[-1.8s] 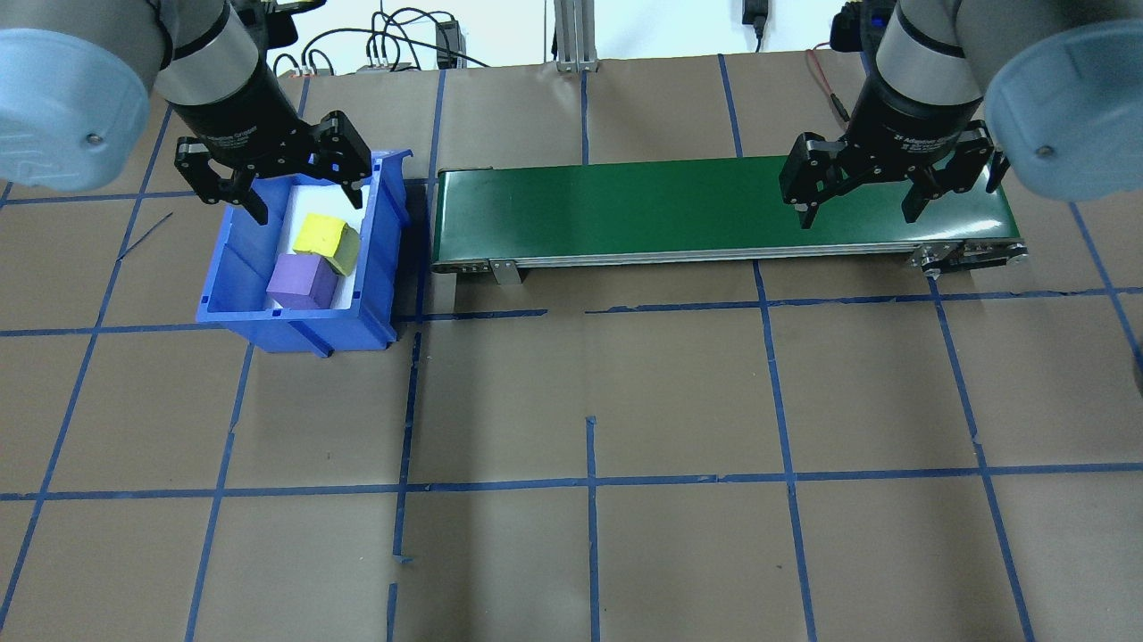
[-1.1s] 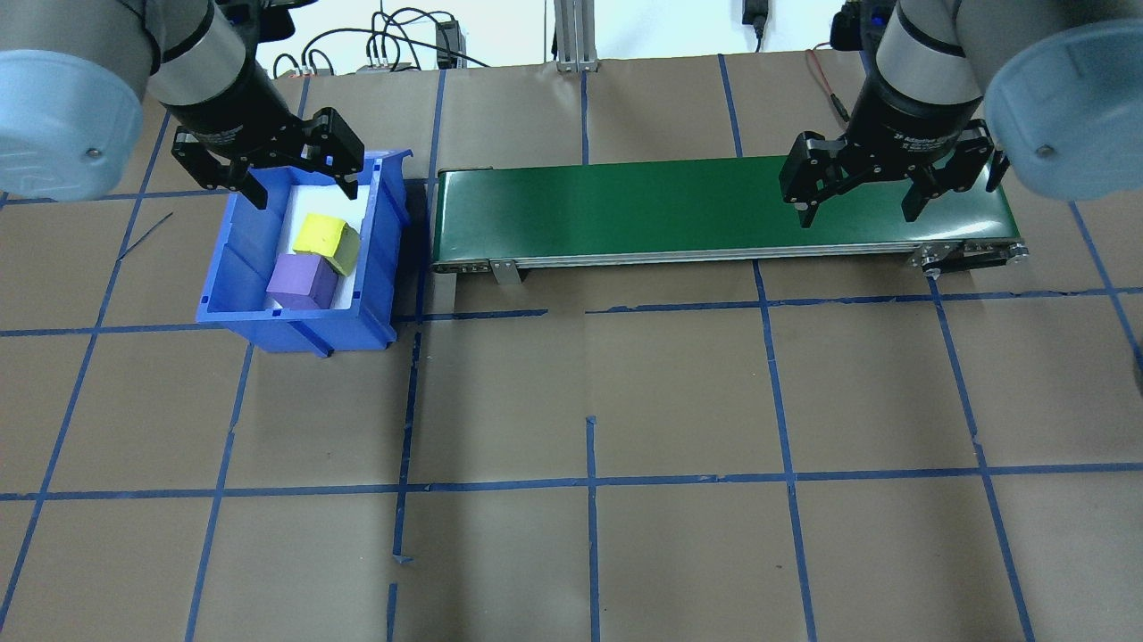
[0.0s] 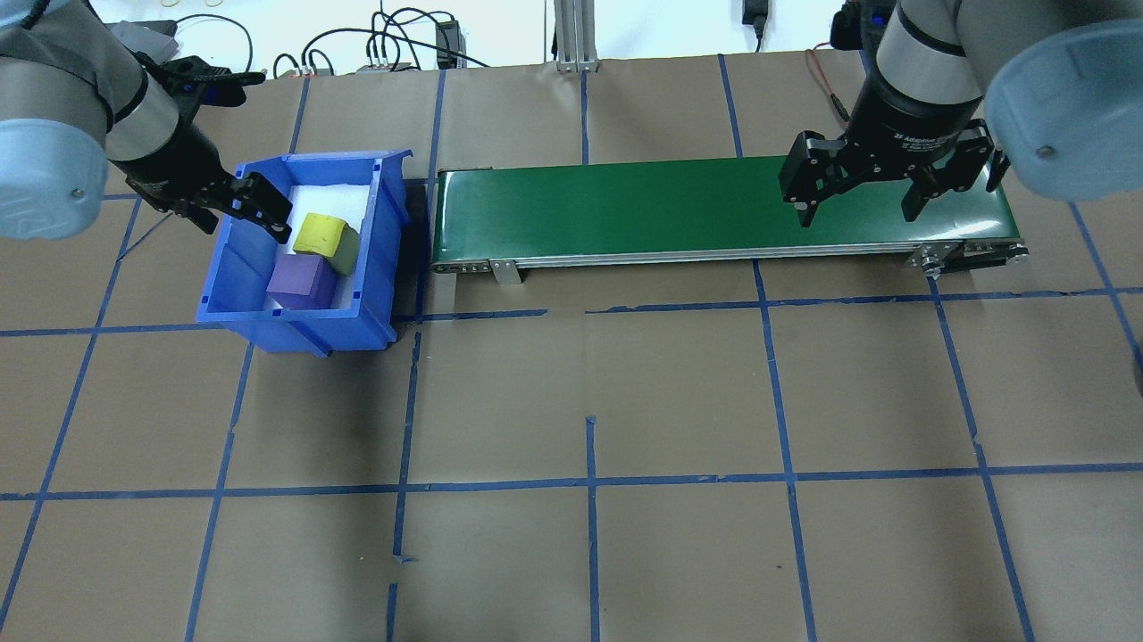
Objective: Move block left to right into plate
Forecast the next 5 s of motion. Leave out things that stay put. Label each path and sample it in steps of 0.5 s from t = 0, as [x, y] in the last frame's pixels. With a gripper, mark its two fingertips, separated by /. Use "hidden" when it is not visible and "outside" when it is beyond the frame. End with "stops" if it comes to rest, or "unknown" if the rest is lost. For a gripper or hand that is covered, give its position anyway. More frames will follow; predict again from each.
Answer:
purple block: [302, 282] [302, 282] [302, 282] [302, 282] [302, 282] [303, 280] [306, 264] [334, 221] [393, 186] [442, 194] [486, 203]
robot's left gripper: [216, 227]/[285, 237] [254, 245]/[316, 254] [267, 270]/[325, 281] [270, 278]/[327, 290] [269, 270]/[326, 282] [291, 283]/[323, 290] [278, 257]/[312, 264] [317, 196]/[359, 201] [386, 178]/[427, 179] [438, 185]/[488, 183] [435, 191]/[496, 189]

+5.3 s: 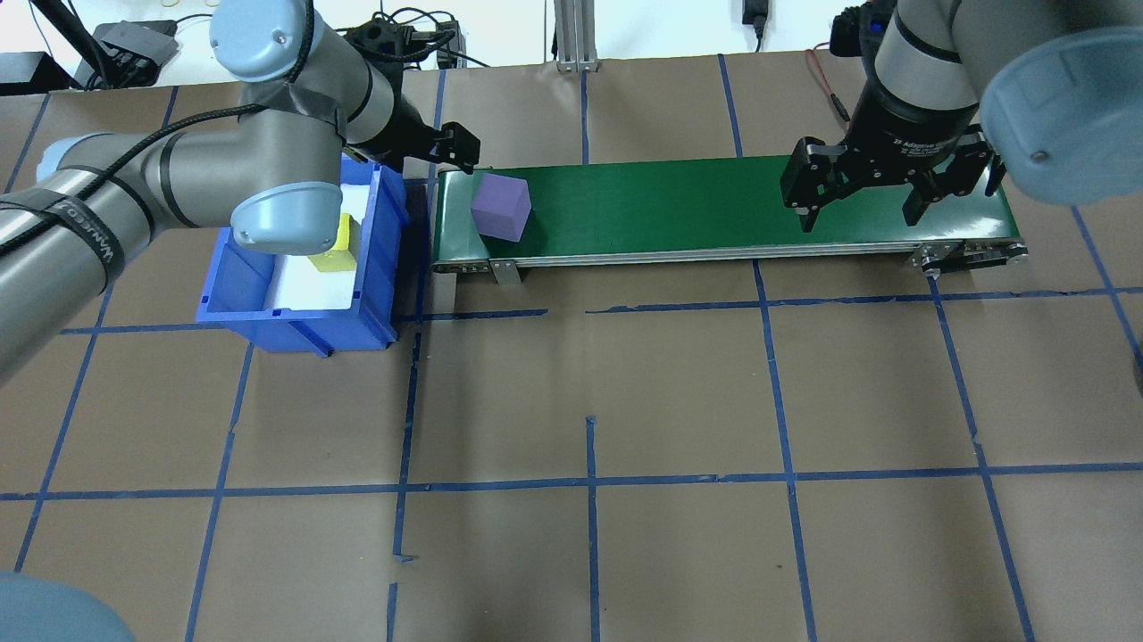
purple block: [502, 207] [524, 205] [548, 205] [572, 203] [598, 202] [621, 201] [645, 200] [665, 199] [692, 198] [717, 196] [741, 195]
robot's left gripper: [403, 164]/[468, 165] [283, 126]/[350, 136] [266, 150]/[332, 162] [286, 181]/[347, 192] [296, 200]/[354, 210] [282, 202]/[341, 211] [286, 218]/[344, 225] [292, 234]/[349, 241] [297, 240]/[348, 247] [307, 247]/[344, 251] [301, 233]/[336, 237]
robot's right gripper: [807, 225]/[903, 220] [806, 224]/[903, 219] [813, 219]/[909, 215] [889, 200]/[982, 197] [965, 161]/[1050, 161] [923, 146]/[992, 156] [891, 148]/[952, 169] [869, 142]/[924, 164] [852, 148]/[902, 170] [841, 151]/[889, 174] [840, 151]/[886, 175]

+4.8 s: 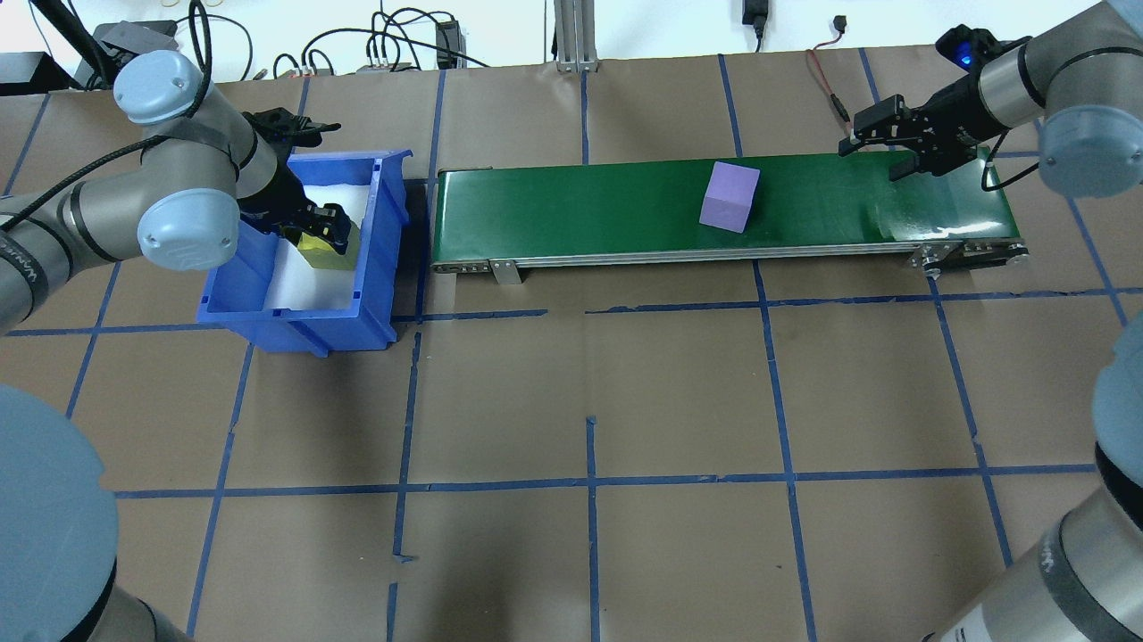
purple block: [729, 196] [754, 195] [771, 194] [799, 193] [821, 192] [849, 191] [865, 194] [931, 189] [1086, 213] hidden hidden
yellow block: [329, 241] [309, 207] [309, 163] [394, 173] [448, 192] [485, 219] [504, 216] [533, 214] [560, 212] [577, 211] [601, 210]
robot's left gripper: [307, 243]/[341, 247] [287, 213]/[324, 218] [284, 155]/[329, 161] [384, 168]/[428, 170] [420, 191]/[479, 193] [431, 196]/[495, 195] [354, 177]/[429, 177] [265, 207]/[348, 201] stops
robot's right gripper: [840, 151]/[887, 175] [840, 150]/[887, 174] [840, 148]/[887, 172] [836, 145]/[881, 172] [834, 144]/[878, 173] [829, 161]/[873, 189] [843, 185]/[874, 201] [903, 195]/[922, 198] [1056, 212]/[1080, 210] outside outside

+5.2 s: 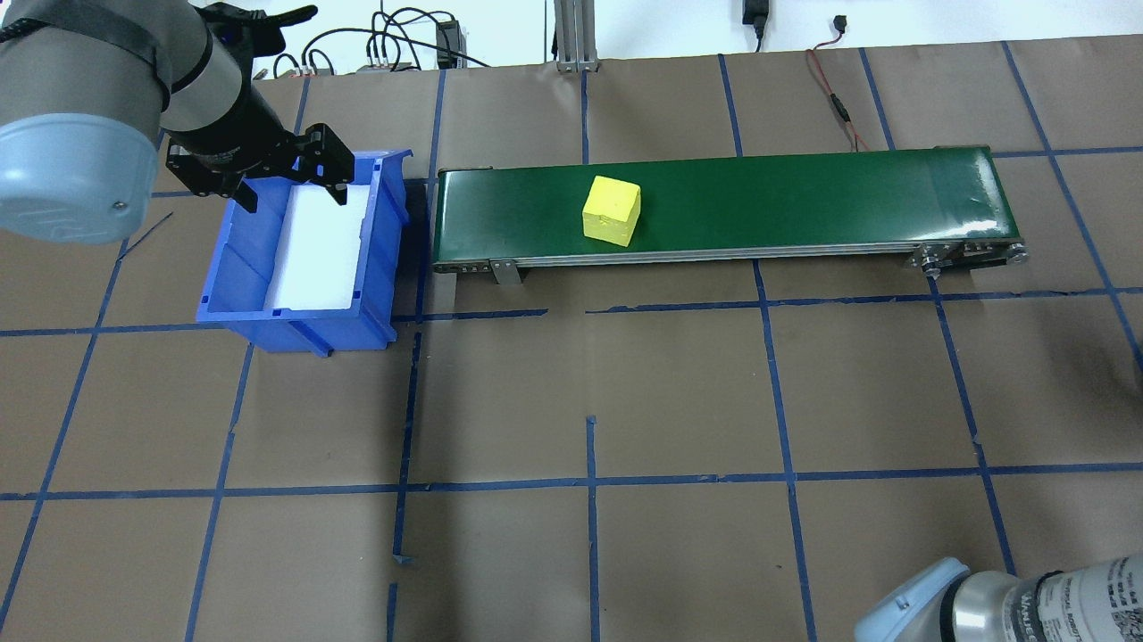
yellow block: [611, 210] [639, 209] [664, 207] [687, 207] [711, 205] [732, 205] [751, 203] [777, 203] [806, 201] [828, 200] [851, 200]
robot's right gripper: outside outside [1105, 264]/outside [948, 176]/[1013, 192] [873, 146]/[929, 173] [848, 146]/[900, 172] [842, 153]/[893, 172] [839, 160]/[890, 179] [840, 154]/[891, 177] [836, 151]/[886, 176] [833, 158]/[882, 184]

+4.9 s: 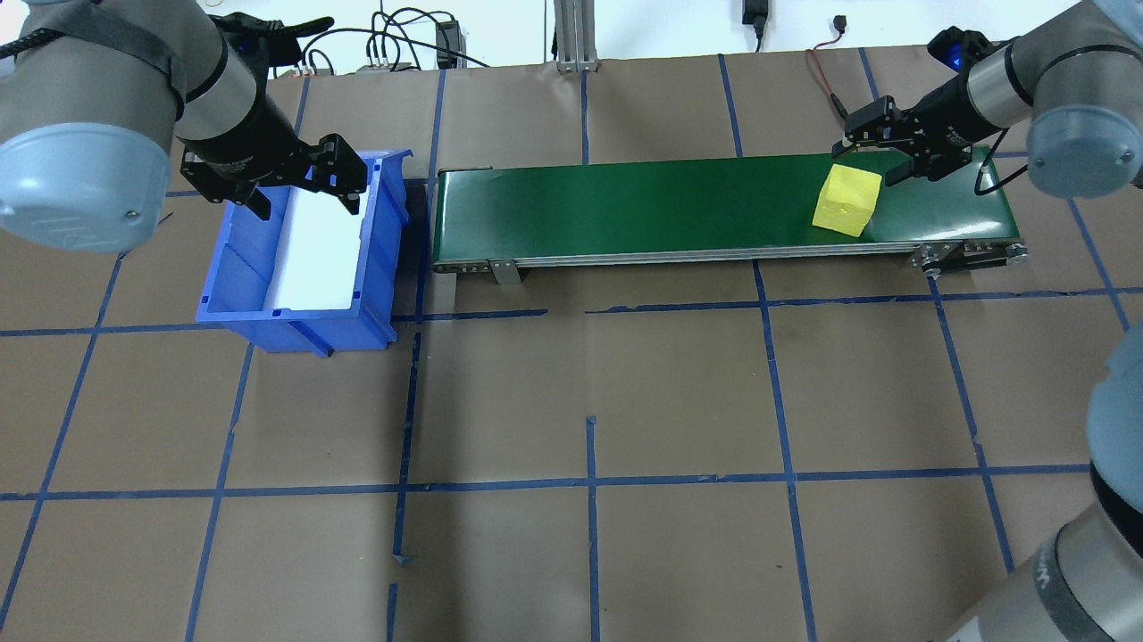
yellow block: [847, 200] [871, 200] [905, 205] [1016, 238] hidden hidden hidden hidden hidden hidden hidden
robot's right gripper: [833, 155]/[883, 181] [851, 185]/[872, 194] [891, 192]/[906, 195] [1026, 232]/[1044, 232] outside outside outside outside outside [990, 190]/[1097, 187] [826, 163]/[925, 160]

